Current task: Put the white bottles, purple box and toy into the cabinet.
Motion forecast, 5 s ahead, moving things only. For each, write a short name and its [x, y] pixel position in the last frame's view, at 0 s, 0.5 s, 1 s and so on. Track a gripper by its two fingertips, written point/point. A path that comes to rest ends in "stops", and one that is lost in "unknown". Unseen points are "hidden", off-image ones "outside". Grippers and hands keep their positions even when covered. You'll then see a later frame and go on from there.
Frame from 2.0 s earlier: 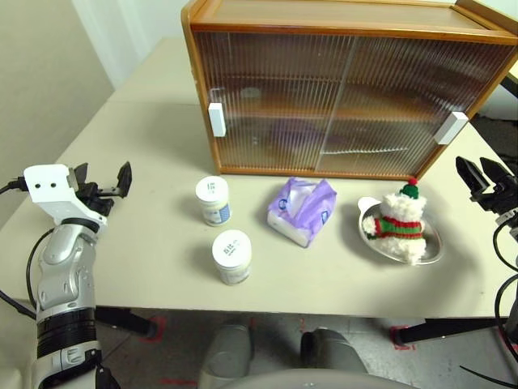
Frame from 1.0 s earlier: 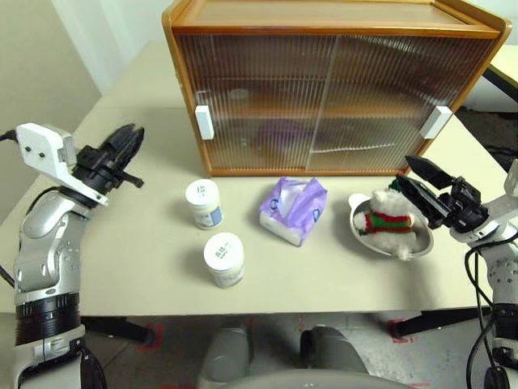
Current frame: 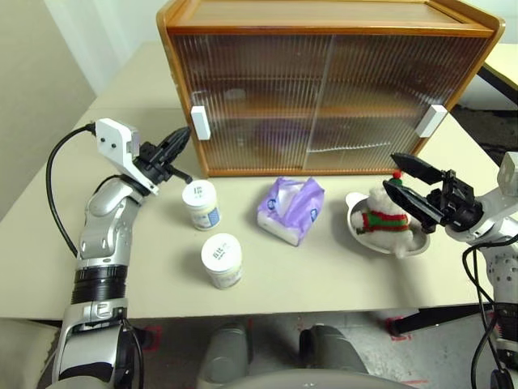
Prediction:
ribbed glass sliding door: [254, 100] [274, 100] [294, 100] [320, 100] [350, 99] [343, 98] [350, 99] [356, 101] stops
white bottle: [202, 205] [199, 205] [197, 206] [195, 207] [191, 209] [185, 212] [191, 208] [194, 207] [197, 206] stops
white bottle: [222, 261] [221, 261] [219, 260] [217, 260] [214, 263] [208, 265] [212, 261] [216, 260] stops
purple tissue pack: [291, 210] [288, 209] [286, 208] [283, 207] [279, 207] [273, 207] [277, 207] [282, 208] stops
left gripper: [187, 127]/[190, 130] [207, 125]/[210, 128] [227, 123]/[231, 126] [252, 111]/[255, 113] [283, 114]/[286, 117] [265, 121]/[268, 124] [176, 152]/[198, 175] [164, 188]/[190, 212] [180, 202]/[204, 224] [192, 201]/[219, 222] [195, 203]/[216, 223]
right gripper: [382, 182]/[390, 155] [381, 182]/[390, 156] [380, 183]/[390, 157] [376, 184]/[387, 157] [376, 186]/[387, 158] [374, 182]/[385, 154] [369, 177]/[379, 151] [369, 179]/[377, 152] [371, 181]/[379, 153] stops

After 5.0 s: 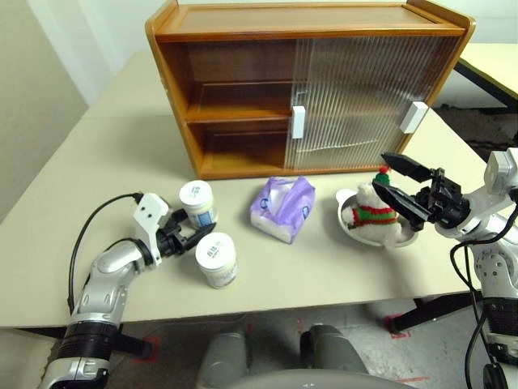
white bottle: [199, 206] [213, 187] [228, 161] [238, 147] [246, 142] [248, 142] [245, 141] [246, 141] [247, 141] [247, 140] [252, 139]
left gripper: [195, 203]/[216, 223] [209, 188]/[231, 203] [220, 164]/[243, 176] [229, 152]/[252, 162] [236, 148]/[259, 156] [235, 147]/[263, 156] [221, 147]/[256, 156] [215, 146]/[246, 154] [221, 143]/[239, 147] [226, 139]/[233, 141] [235, 140]/[239, 141]
right gripper: [372, 182]/[381, 154] [370, 183]/[378, 156] [358, 192]/[366, 163] [355, 194]/[364, 165] [352, 198]/[361, 169] [352, 199]/[360, 170] [348, 201]/[355, 171] [343, 204]/[351, 175] [346, 205]/[353, 176] [348, 206]/[356, 177] [349, 208]/[356, 179]

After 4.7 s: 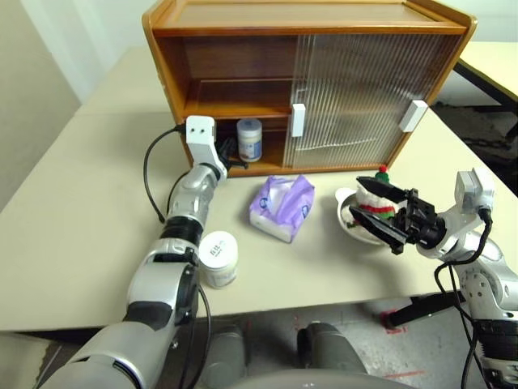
ribbed glass sliding door: [356, 100] [355, 100] [353, 100] [348, 99] [347, 99] [346, 98] [344, 98] [344, 99] [349, 99] [354, 99] [359, 100]
white bottle: [249, 140] [254, 139] [260, 137] [256, 136] [255, 135] [256, 134] [255, 134] [255, 135] [259, 134] [264, 134] [268, 133]
left gripper: [229, 139]/[233, 139] [239, 140]/[243, 142] [249, 142]/[253, 144] [253, 142]/[257, 144] [246, 140]/[250, 142] [248, 141]/[252, 143] [226, 136]/[238, 147] [185, 143]/[203, 172] [183, 192]/[191, 232] [188, 236]/[188, 284] [217, 247]/[218, 290]
right gripper: [349, 207]/[356, 178] [349, 209]/[356, 179] [349, 210]/[356, 181] [349, 211]/[357, 182] [347, 212]/[355, 183] [347, 213]/[355, 183] [348, 213]/[354, 181] [347, 212]/[351, 179] [342, 215]/[345, 181] [338, 216]/[339, 182] [338, 214]/[339, 180]

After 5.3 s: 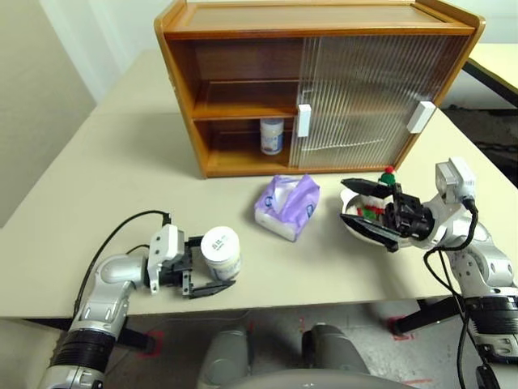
ribbed glass sliding door: [363, 100] [367, 102] [366, 101] [365, 100] [355, 97] [347, 96] [347, 96] [345, 96] [345, 98] [347, 100] [342, 100]
white bottle: [272, 134] [276, 135] [274, 134] [272, 133] [263, 132] [257, 133] stops
white bottle: [222, 254] [224, 247] [233, 200] [243, 152] [236, 142] [229, 136] [226, 136] [222, 140] [230, 143] stops
purple tissue pack: [287, 207] [291, 207] [289, 207] [288, 207] [281, 207] [275, 207] stops
left gripper: [232, 241]/[236, 281] [232, 241]/[240, 272] [234, 199]/[249, 221] [237, 158]/[258, 169] [229, 148]/[252, 156] [219, 142]/[242, 149] [217, 142]/[240, 149] [208, 145]/[241, 154] [213, 145]/[248, 153] [208, 166]/[240, 173] [261, 203]/[270, 208]
right gripper: [340, 215]/[341, 182] [339, 215]/[341, 182] [327, 210]/[332, 178] [315, 204]/[324, 175] [312, 204]/[322, 176] [311, 197]/[323, 169] [305, 202]/[316, 173] [306, 202]/[317, 174] [305, 203]/[315, 174] stops

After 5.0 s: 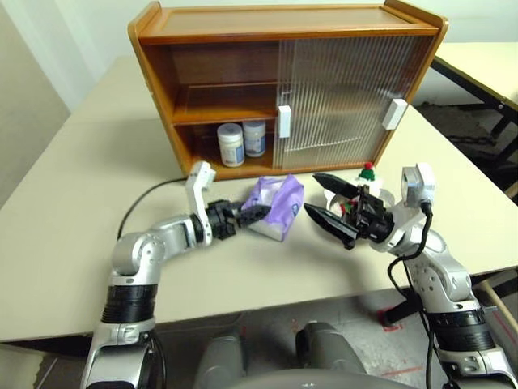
ribbed glass sliding door: [342, 100] [342, 100] [348, 101] [353, 102] [353, 98] [343, 99] [358, 102] [354, 100] [356, 100] [350, 99] [350, 99]
white bottle: [254, 136] [254, 136] [260, 136] [264, 135] [264, 134] [255, 135] [268, 135] [263, 135] [266, 134] [261, 135] [261, 135]
white bottle: [231, 145] [231, 145] [236, 144] [240, 144] [240, 141] [231, 143] [244, 143] [240, 143] [242, 142] [237, 143] [237, 143]
purple tissue pack: [273, 207] [278, 210] [249, 131] [238, 87] [245, 66] [242, 79] [257, 82] [249, 77] [254, 78] [248, 78] [248, 78]
left gripper: [261, 203]/[270, 208] [256, 208]/[259, 207] [223, 143]/[226, 139] [217, 103]/[218, 99] [227, 79]/[229, 75] [227, 87]/[238, 66] [252, 92]/[257, 92] [246, 92]/[250, 92] [281, 114]/[285, 117] [328, 121]/[331, 123] [311, 116]/[314, 118]
right gripper: [303, 204]/[312, 175] [302, 211]/[312, 181] [302, 210]/[310, 179] [301, 203]/[309, 172] [294, 197]/[308, 165] [298, 200]/[312, 168] [295, 203]/[305, 170] [297, 203]/[309, 171] [298, 201]/[311, 170] stops

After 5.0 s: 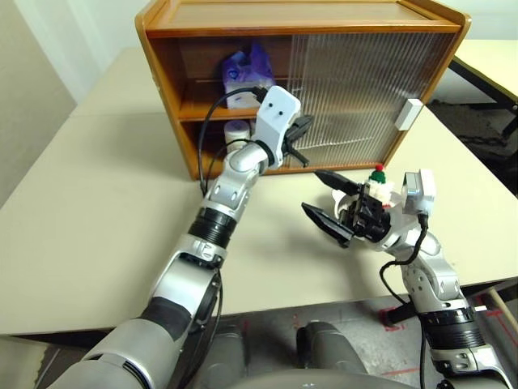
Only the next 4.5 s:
ribbed glass sliding door: [350, 99] [337, 100] [329, 99] [332, 99] [332, 100] [326, 100] [312, 100] [294, 102] [264, 103] [264, 101]
white bottle: [261, 135] hidden hidden [252, 135] [251, 135] hidden hidden [243, 139] [243, 139] [253, 136]
white bottle: [237, 143] [231, 143] [226, 145] [228, 145] [228, 144] [226, 145] hidden [221, 148] [220, 148] [231, 144]
purple tissue pack: [248, 78] [241, 79] [236, 81] [237, 80] [237, 79] [234, 80] [230, 81] [228, 83] [228, 83] [239, 80]
left gripper: [311, 116]/[314, 118] [292, 113]/[295, 115] [272, 113]/[275, 116] [300, 115]/[304, 118] [305, 114]/[309, 116] [285, 114]/[288, 117] [266, 110]/[269, 114] [248, 111]/[251, 113] [219, 112]/[222, 115] [182, 127]/[186, 129]

